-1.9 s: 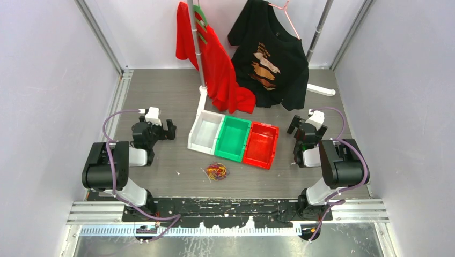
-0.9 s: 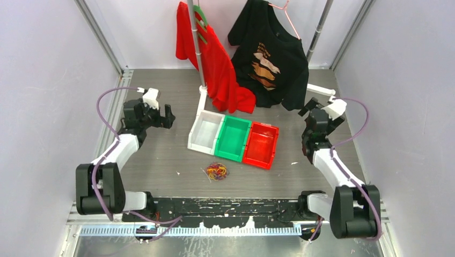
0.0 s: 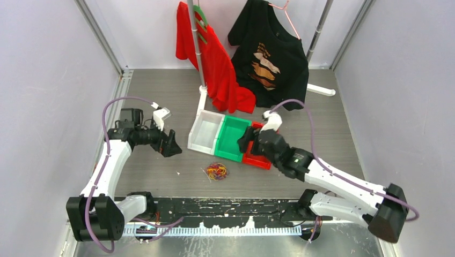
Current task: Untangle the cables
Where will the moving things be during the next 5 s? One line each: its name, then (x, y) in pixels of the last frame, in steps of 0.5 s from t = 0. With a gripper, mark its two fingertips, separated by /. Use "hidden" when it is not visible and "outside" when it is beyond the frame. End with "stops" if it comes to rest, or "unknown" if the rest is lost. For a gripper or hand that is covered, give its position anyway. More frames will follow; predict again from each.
multicoloured cable tangle: (217, 171) (215, 172) (214, 172) (213, 172) (211, 172) (204, 172) (200, 173) (201, 173) (204, 172) (195, 167) (194, 166)
thin red cable: (217, 171) (215, 172) (214, 172) (213, 172) (211, 172) (204, 172) (199, 172) (199, 172) (201, 169) (194, 163) (194, 159)
robot's left gripper: (170, 140)/(182, 150) (171, 143)/(182, 154) (170, 142)/(181, 154) (171, 141)/(182, 154) (173, 144)/(183, 157) (181, 150)/(186, 162) (189, 158)/(191, 167) (190, 163)/(190, 163) (187, 156)/(187, 156) (187, 149)/(187, 149) (188, 142)/(188, 143)
robot's right gripper: (238, 141)/(255, 141) (215, 168)/(226, 164) (214, 170)/(216, 169) (212, 170)/(212, 169) (211, 169)/(211, 168) (202, 167)/(203, 167) (193, 168)/(194, 168) (197, 166)/(197, 166) (206, 168)/(208, 167) (207, 163)/(217, 158) (190, 163)/(199, 154)

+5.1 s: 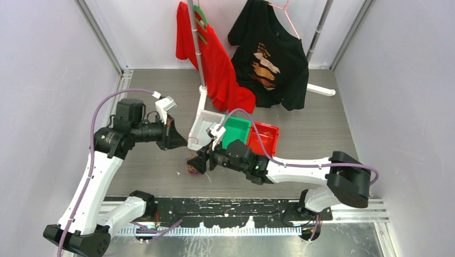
thin red cable: (194, 158) (193, 156) (192, 153) (193, 155) (193, 159) (193, 162) (192, 165) (188, 169) (186, 170) (186, 167) (185, 165)
robot's left gripper: (187, 142)/(188, 142) (184, 135)/(185, 136) (181, 130)/(181, 131) (177, 128)/(178, 128) (177, 140)/(177, 140) (167, 142)/(167, 142) (161, 144)/(175, 160) (181, 147)/(188, 160) (186, 155)/(188, 160) (185, 154)/(189, 165) (185, 157)/(185, 157)
robot's right gripper: (188, 161)/(196, 152) (185, 156)/(192, 150) (197, 166)/(204, 161) (207, 172)/(214, 167) (201, 171)/(209, 165) (198, 172)/(200, 170) (201, 168)/(201, 168) (193, 164)/(193, 164) (192, 165)/(192, 165) (190, 163)/(190, 163) (191, 161)/(191, 161)

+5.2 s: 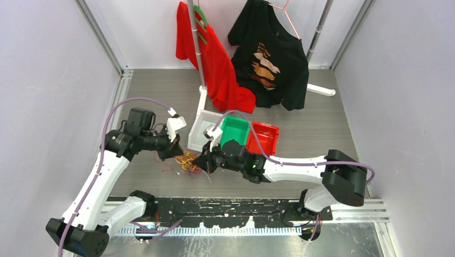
multicoloured cable tangle: (188, 163) (194, 163) (186, 157) (170, 152) (173, 158) (187, 168) (194, 168) (202, 169) (198, 166) (191, 163) (188, 162)
thin red cable: (183, 163) (190, 163) (183, 158) (170, 154) (173, 158) (184, 167) (191, 168) (201, 170) (199, 168) (192, 166) (187, 164)
robot's left gripper: (183, 152)/(183, 152) (178, 144)/(179, 144) (176, 137)/(177, 138) (182, 141)/(183, 141) (185, 143)/(185, 144) (186, 145)/(186, 145) (179, 139)/(180, 139) (167, 148)/(174, 157) (177, 144)/(185, 163) (181, 147)/(183, 152) (178, 146)/(178, 146)
robot's right gripper: (193, 161)/(193, 161) (203, 165)/(203, 165) (207, 168)/(211, 165) (188, 157)/(197, 148) (185, 159)/(189, 154) (183, 157)/(188, 152) (192, 158)/(192, 157) (207, 156)/(207, 156) (196, 155)/(197, 154) (189, 149)/(189, 149) (193, 154)/(197, 150)

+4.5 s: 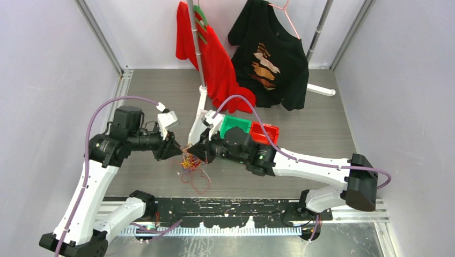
multicoloured cable tangle: (191, 163) (187, 162) (182, 163) (177, 163) (183, 160) (192, 155) (201, 149) (204, 150) (204, 153) (205, 155) (206, 159)
thin red cable: (192, 165) (187, 164) (181, 164) (177, 165) (185, 160) (198, 153) (211, 145) (220, 141) (227, 137) (235, 134) (266, 125)
robot's left gripper: (181, 147)/(183, 151) (178, 145)/(178, 146) (178, 145)/(178, 145) (178, 143)/(179, 144) (175, 140)/(175, 140) (168, 136)/(169, 136) (157, 133)/(157, 133) (154, 151)/(155, 151) (154, 157)/(154, 157) (151, 165)/(152, 165) (148, 164)/(148, 165)
robot's right gripper: (189, 149)/(189, 149) (193, 154)/(197, 150) (187, 154)/(196, 145) (180, 151)/(188, 144) (192, 149)/(192, 149) (216, 145)/(216, 145) (241, 137)/(241, 137) (252, 130)/(252, 130) (248, 114)/(248, 114) (275, 96)/(275, 96) (326, 84)/(326, 84)

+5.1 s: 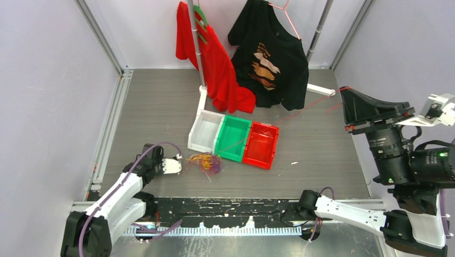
multicoloured cable tangle: (206, 162) (201, 148) (189, 158) stops
thin red cable: (277, 123) (323, 104) (401, 102) (297, 88) (257, 97) (218, 106) (214, 112) (210, 118) (207, 123) (207, 130) (210, 136)
robot's left gripper: (147, 164)/(147, 165) (137, 158)/(137, 159) (126, 151)/(127, 152) (138, 135)/(146, 147) (150, 138)/(162, 152) (154, 145)/(165, 159) stops
robot's right gripper: (338, 84)/(338, 84) (390, 75)/(390, 75) (420, 64)/(420, 64) (313, 63)/(313, 63) (223, 70)/(223, 70) (215, 54)/(215, 54) (202, 54)/(202, 54) (199, 78)/(199, 78) (201, 95)/(201, 95) (203, 114)/(203, 114) (207, 127)/(208, 126)

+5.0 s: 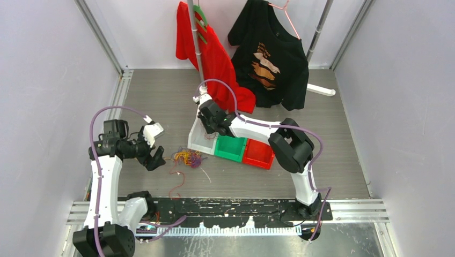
thin red cable: (210, 136) (209, 136) (211, 137) (213, 128) (213, 129) (214, 130) (215, 131) (215, 128) (212, 124) (210, 123) (210, 121)
red shirt on green hanger: (214, 65) (214, 65) (213, 63) (211, 54) (211, 54) (209, 55) stops
robot's left gripper: (156, 148)/(165, 161) (156, 147)/(166, 160) (155, 146)/(166, 159) (156, 146)/(166, 159) (157, 146)/(166, 159) (157, 146)/(167, 158) (157, 145)/(167, 158) (157, 145)/(167, 158) (157, 145)/(167, 158) (161, 129)/(174, 144) (183, 114)/(196, 130)
robot's right gripper: (207, 127)/(209, 126) (200, 124)/(212, 117) (194, 116)/(206, 109) (195, 112)/(203, 111) (190, 114)/(202, 110) (230, 114)/(242, 106) (227, 121)/(235, 114) (228, 116)/(228, 115) (222, 108)/(222, 108) (201, 103)/(201, 103) (196, 100)/(196, 100)

